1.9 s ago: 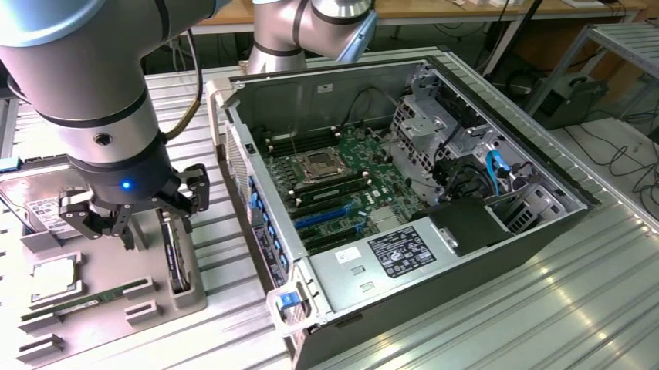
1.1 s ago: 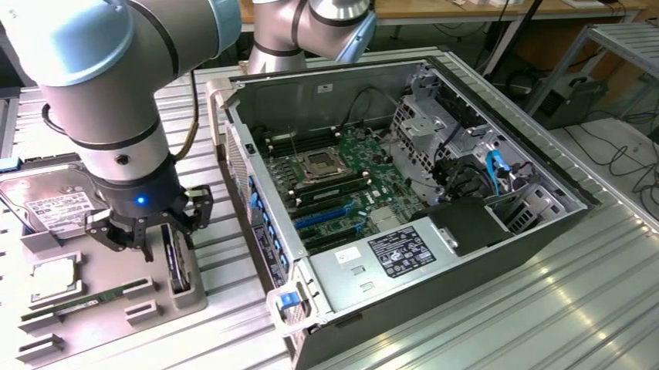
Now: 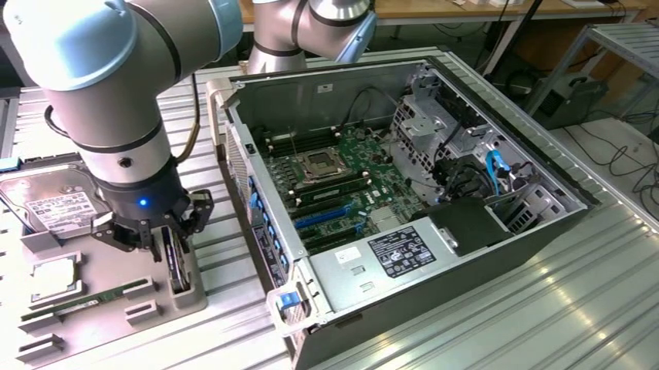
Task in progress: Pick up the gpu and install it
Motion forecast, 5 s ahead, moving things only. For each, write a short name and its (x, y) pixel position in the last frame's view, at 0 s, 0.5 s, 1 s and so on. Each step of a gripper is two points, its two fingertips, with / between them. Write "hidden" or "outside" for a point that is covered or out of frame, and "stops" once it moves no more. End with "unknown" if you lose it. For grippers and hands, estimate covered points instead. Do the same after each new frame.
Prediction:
graphics card: (174, 252) (174, 252) (174, 252) (174, 252) (174, 252) (174, 250) (173, 248) (170, 243) (167, 239) (165, 237) (162, 232)
gripper: (185, 250)/(161, 257) (186, 250)/(162, 258) (186, 251)/(163, 257) (182, 252)/(168, 256) (182, 252)/(169, 256) (182, 252)/(168, 256) (180, 247)/(166, 251) (178, 242)/(164, 246) (177, 239)/(162, 243) (174, 238)/(159, 242) (171, 230)/(156, 234)

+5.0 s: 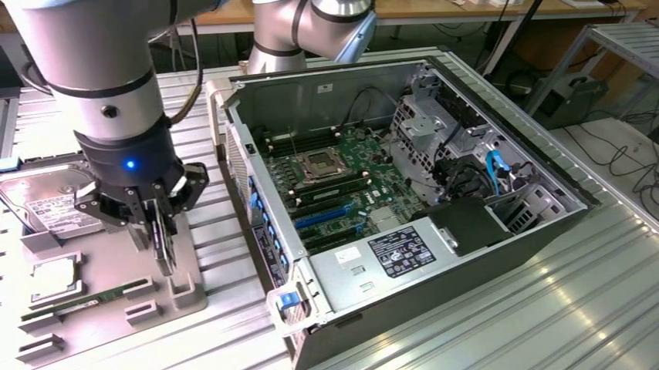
graphics card: (162, 232) (157, 222) (152, 209) (146, 192) (140, 175) (133, 156) (126, 142) (123, 134) (126, 134) (137, 132) (147, 130)
gripper: (171, 230)/(156, 234) (167, 221)/(151, 225) (164, 210)/(147, 214) (158, 195)/(140, 199) (152, 178)/(133, 182) (146, 163)/(126, 167) (140, 145)/(118, 148) (138, 140)/(116, 143) (141, 139)/(119, 143) (153, 137)/(132, 140) (161, 135)/(140, 139)

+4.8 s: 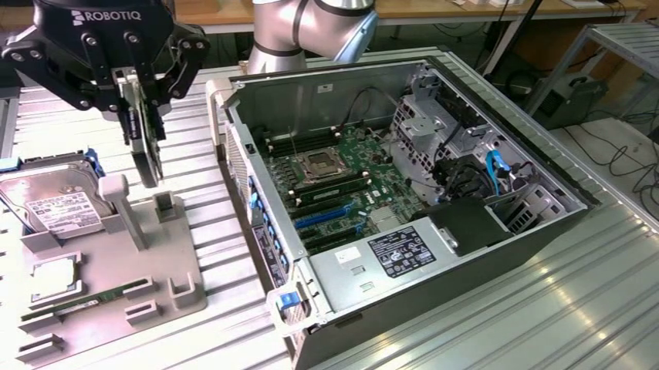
graphics card: (143, 131) (153, 129) (163, 127) (173, 125) (182, 124) (192, 122) (201, 121) (211, 119) (220, 117) (228, 116) (236, 115)
gripper: (158, 136)/(137, 139) (167, 134)/(146, 138) (177, 133)/(157, 136) (185, 132)/(165, 135) (193, 130)/(173, 134) (200, 129)/(181, 132) (210, 127)/(191, 131) (216, 126)/(197, 130) (225, 125)/(207, 128) (233, 125)/(215, 128) (240, 124)/(223, 127)

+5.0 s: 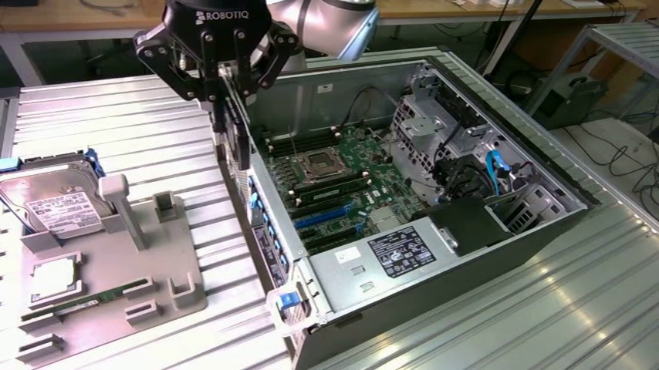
graphics card: (236, 115) (245, 114) (255, 113) (266, 111) (276, 110) (285, 108) (297, 106) (308, 104) (318, 103) (328, 101) (338, 99)
gripper: (240, 124)/(223, 127) (250, 122)/(233, 125) (258, 120)/(241, 123) (268, 118)/(251, 121) (278, 116)/(262, 119) (288, 115)/(272, 117) (298, 113)/(282, 116) (307, 111)/(292, 114) (317, 110)/(302, 112) (328, 108)/(313, 110) (337, 107)/(323, 109)

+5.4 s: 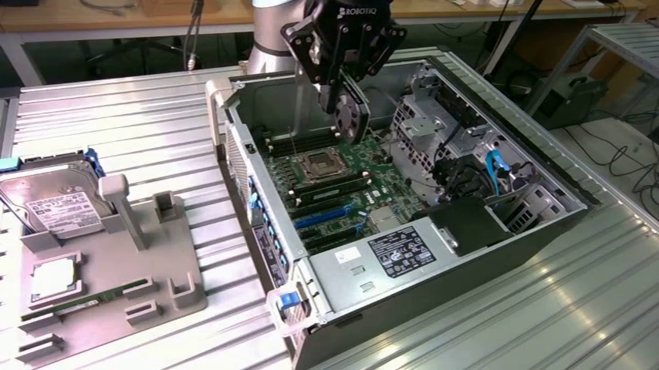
graphics card: (345, 99) (358, 96) (368, 95) (375, 94) (385, 91) (395, 90) (399, 89) stops
gripper: (343, 106)/(329, 108) (352, 104)/(339, 107) (365, 102)/(352, 104) (372, 100)/(359, 103) (382, 99)/(370, 101) (392, 97)/(380, 99) (397, 96)/(385, 98) stops

